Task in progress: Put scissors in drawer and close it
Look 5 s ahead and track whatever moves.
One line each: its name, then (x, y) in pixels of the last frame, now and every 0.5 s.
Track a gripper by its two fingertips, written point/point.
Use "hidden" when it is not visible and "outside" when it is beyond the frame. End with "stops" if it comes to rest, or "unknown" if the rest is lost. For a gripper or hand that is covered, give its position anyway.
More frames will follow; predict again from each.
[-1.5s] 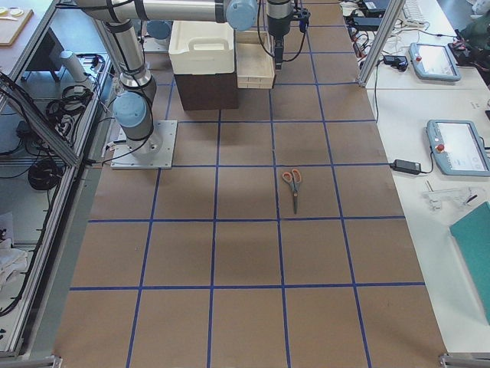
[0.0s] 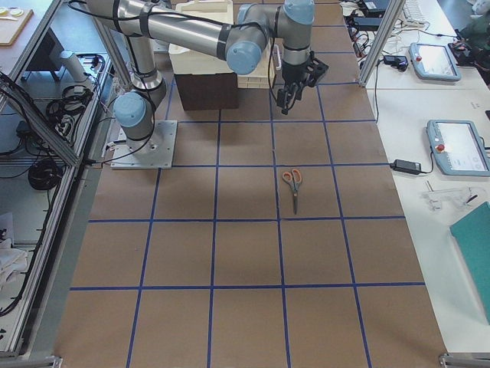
robot's right gripper: (298, 99)/(285, 113) (307, 141)/(287, 151) (303, 177)/(281, 182) (303, 183)/(283, 186) (305, 177)/(287, 181) (306, 180)/(290, 183) (305, 184)/(290, 188) (304, 189)/(290, 192) (302, 190)/(291, 192) stops

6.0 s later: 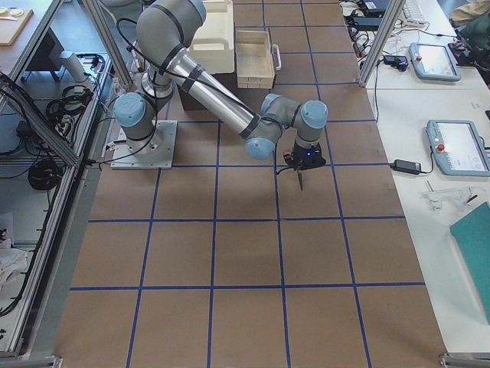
orange-handled scissors: (297, 166) (288, 120) (278, 74) (268, 49) (259, 39) (258, 45) (256, 58) stops
robot's left gripper: outside outside outside outside outside outside outside outside outside outside/(288, 5) (294, 22)/(295, 31)
robot's right gripper: (303, 162)/(296, 164) (299, 118)/(291, 119) (283, 69)/(275, 70) (265, 44)/(259, 46) (263, 45)/(256, 45) (261, 49)/(255, 49) (266, 46)/(253, 48) (279, 40)/(267, 46) (285, 49)/(270, 61) (279, 40)/(274, 55) (276, 38)/(275, 54)

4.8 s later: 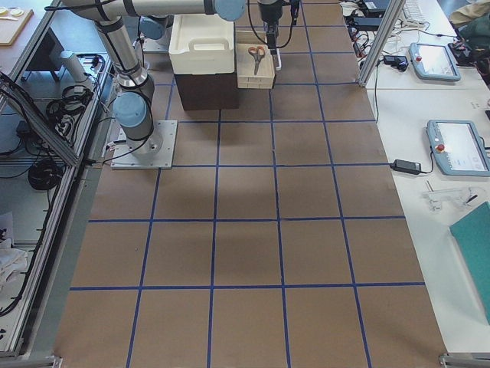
orange-handled scissors: (256, 58) (256, 58) (256, 58) (256, 58) (256, 58) (256, 58) (250, 58) (248, 57) (248, 57) (248, 57) (243, 57)
wooden drawer with white handle: (256, 59) (256, 59) (256, 59) (256, 59) (256, 59) (255, 59) (249, 58) (247, 58) (247, 58) (247, 58) (243, 58)
robot's left gripper: (292, 13)/(293, 22) (294, 34)/(294, 43) (287, 44)/(288, 54) (282, 42)/(282, 52) (278, 40)/(278, 50) (273, 37)/(273, 47) (266, 35)/(268, 46) (266, 33)/(269, 43) (277, 40)/(280, 49) (269, 47)/(272, 57) (265, 45)/(269, 55)
robot's right gripper: (277, 37)/(275, 53) (275, 37)/(273, 54) (271, 46)/(268, 63) (261, 44)/(261, 60) (255, 47)/(258, 62) (256, 46)/(258, 62) (265, 43)/(268, 59) (272, 41)/(276, 57) stops

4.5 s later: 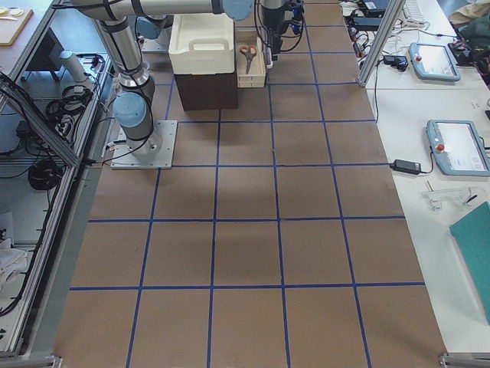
orange-handled scissors: (248, 57) (243, 57) (238, 57) hidden hidden hidden hidden hidden hidden hidden hidden
wooden drawer with white handle: (247, 58) (242, 58) (237, 58) (233, 58) (228, 58) (223, 58) stops
robot's left gripper: (268, 47)/(272, 57) (265, 45)/(269, 55) (258, 41)/(262, 52) (254, 41)/(258, 52) (248, 38)/(252, 49) (243, 36)/(247, 48) (238, 34)/(243, 46) (239, 32)/(244, 45) (262, 21)/(268, 31) outside/(286, 5) outside

